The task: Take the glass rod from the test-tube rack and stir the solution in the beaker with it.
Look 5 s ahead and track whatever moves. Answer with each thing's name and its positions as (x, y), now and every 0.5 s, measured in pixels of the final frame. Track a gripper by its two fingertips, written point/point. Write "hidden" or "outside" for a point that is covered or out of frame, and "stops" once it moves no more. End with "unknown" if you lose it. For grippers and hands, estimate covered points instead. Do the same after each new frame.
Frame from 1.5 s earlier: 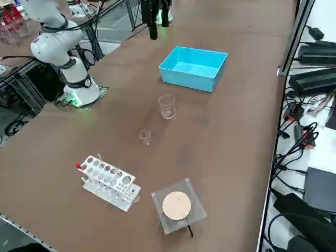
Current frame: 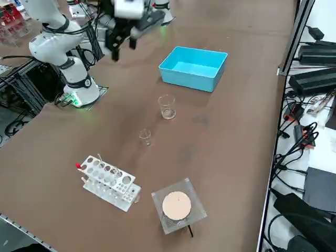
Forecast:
gripper: (115, 60)/(132, 49) (90, 105)/(113, 93) (61, 152)/(86, 137) (77, 161)/(99, 147) (84, 165)/(105, 151) (88, 165)/(105, 153) (92, 164)/(105, 156) (95, 164)/(103, 158) (97, 162)/(101, 160) stops

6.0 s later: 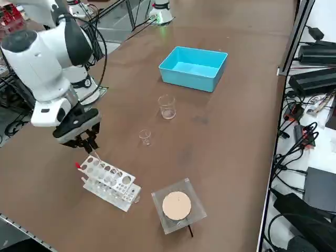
clear glass rod: (99, 160) (120, 128) (141, 96) (157, 90) (166, 90) (166, 96) (167, 102) (168, 104) stops
gripper: (91, 150)/(93, 149) (92, 124)/(93, 123) (138, 84)/(139, 83) (164, 70)/(165, 69) (165, 79)/(165, 79) (163, 88)/(163, 88) (165, 93)/(166, 93) (168, 94)/(169, 94) (168, 95)/(169, 94) (170, 94)/(171, 94) (171, 97)/(172, 96)

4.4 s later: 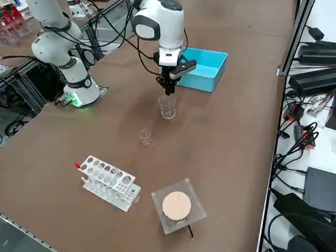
clear glass rod: (169, 103) (169, 105) (169, 106) (169, 104) (168, 103) (168, 104) (169, 106) (168, 104) (168, 103) (167, 101) (166, 97)
gripper: (170, 94)/(171, 94) (172, 96)/(173, 95) (168, 100)/(169, 99) (163, 99)/(164, 98) (166, 95)/(166, 95) (172, 93)/(172, 93) (171, 97)/(172, 97) (166, 98)/(167, 98) (165, 95)/(166, 95) (171, 92)/(172, 92) (170, 94)/(170, 94)

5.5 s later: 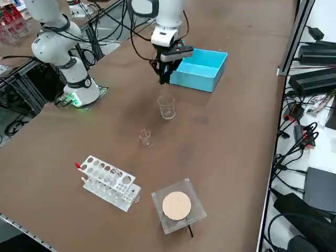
clear glass rod: (164, 93) (149, 110) (133, 127) (120, 141) (107, 155) (102, 161) (99, 163) (101, 165) (103, 168) (104, 169) (105, 170)
gripper: (164, 83)/(165, 83) (157, 73)/(159, 73) (132, 109)/(133, 108) (97, 137)/(98, 136) (93, 146)/(94, 145) (91, 150)/(92, 149) (89, 152)/(90, 151) (91, 155)/(92, 154) (95, 158)/(96, 157) (97, 159)/(98, 158) (98, 160)/(100, 159)

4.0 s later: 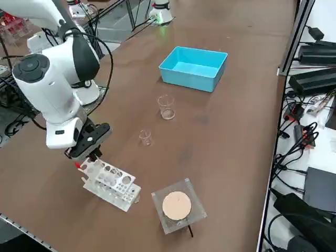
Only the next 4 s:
gripper: (95, 158)/(96, 157) (97, 159)/(98, 158) (98, 160)/(100, 159) (99, 161)/(100, 160) (100, 163)/(103, 160) (94, 163)/(108, 150) (96, 129)/(114, 111) (134, 75)/(147, 58) (159, 38)/(170, 26)

